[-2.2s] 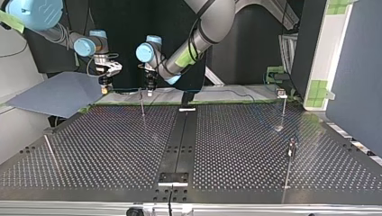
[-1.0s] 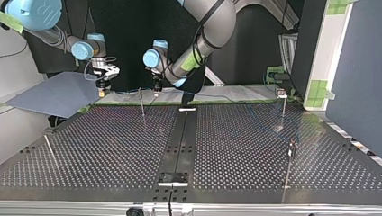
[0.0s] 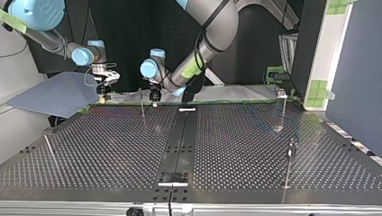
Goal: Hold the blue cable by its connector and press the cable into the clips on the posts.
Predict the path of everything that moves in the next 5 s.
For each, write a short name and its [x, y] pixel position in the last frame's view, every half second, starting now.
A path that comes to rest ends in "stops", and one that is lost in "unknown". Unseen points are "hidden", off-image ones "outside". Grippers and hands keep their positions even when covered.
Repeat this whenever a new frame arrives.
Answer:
blue cable: [224, 101] [224, 101] [223, 100] [223, 101] [224, 99] [224, 96] [225, 94] [229, 78] [228, 78] [227, 81] [226, 85]
robot's left gripper: [155, 106] [155, 109] [158, 111] [157, 112] [157, 110] [158, 106] [156, 103] [148, 97] [149, 83] [153, 73] [151, 75]
robot's right gripper: [106, 100] [107, 103] [105, 106] [105, 107] [106, 107] [107, 106] [108, 105] [110, 103] [111, 101] [112, 98] [112, 94]

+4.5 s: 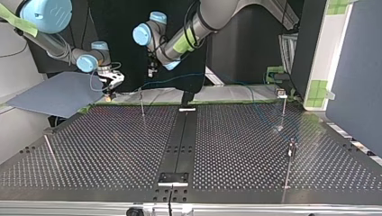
blue cable: [227, 81] [226, 85] [226, 87] [227, 92] [227, 91] [226, 92] [226, 90] [226, 91] [225, 86] [225, 86] [225, 82]
robot's left gripper: [153, 73] [151, 75] [140, 85] [146, 85] [145, 85] [145, 84] [145, 84] [153, 77] [151, 73] [156, 61] [156, 66]
robot's right gripper: [112, 98] [112, 94] [113, 95] [113, 95] [113, 95] [113, 95] [114, 95] [115, 92] [115, 87] [117, 80] [121, 73]

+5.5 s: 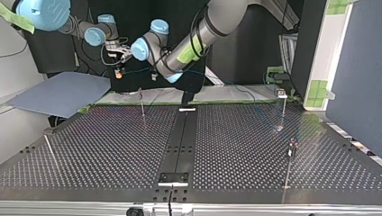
robot's left gripper: [156, 76] [156, 76] [155, 78] [160, 73] [163, 71] [169, 68] [172, 64] [170, 67] [177, 64] [178, 67] [179, 68]
robot's right gripper: [122, 74] [122, 74] [123, 74] [123, 74] [124, 74] [125, 75] [125, 75] [126, 75] stops

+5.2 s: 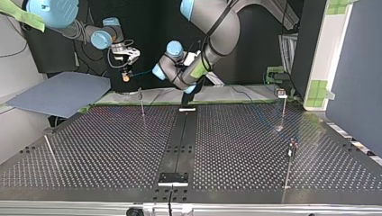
blue cable: [229, 85] [228, 88] [228, 85] [228, 80] [227, 77] [227, 78] [227, 83] [226, 88] [226, 90] stops
robot's left gripper: [180, 66] [189, 54] [193, 51] [189, 54] [182, 55] [171, 61] [160, 73] [159, 79] [164, 82] [161, 89] [162, 91]
robot's right gripper: [129, 77] [130, 77] [131, 77] [129, 77] [126, 77] [125, 78] [124, 78] [122, 78] [118, 83] [115, 87] [114, 91]

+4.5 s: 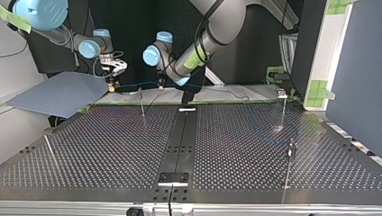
blue cable: [226, 91] [225, 91] [225, 93] [224, 97] [224, 100] [223, 102] [223, 103] [223, 99] stops
robot's left gripper: [161, 89] [162, 91] [161, 93] [161, 94] [161, 97] [162, 103] [163, 103] [159, 97] [152, 93] [156, 97] [158, 101]
robot's right gripper: [115, 87] [114, 91] [111, 93] [109, 94] [109, 94] [108, 96] [103, 99] [103, 101] [106, 99] [105, 100] [103, 104]

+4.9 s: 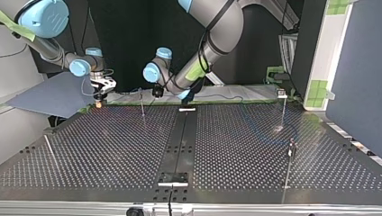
blue cable: [221, 95] [221, 104] [221, 104] [221, 104] [221, 104] [219, 108] [217, 111] [217, 112] [218, 107] [220, 101] [221, 95]
robot's left gripper: [157, 100] [162, 104] [164, 103] [163, 100] [167, 99] [166, 104] [168, 108] [168, 109] [164, 109] [156, 104] [151, 98]
robot's right gripper: [103, 104] [101, 106] [99, 108] [99, 106] [100, 107] [97, 107] [88, 106] [88, 107] [94, 110] [100, 110] [105, 108]

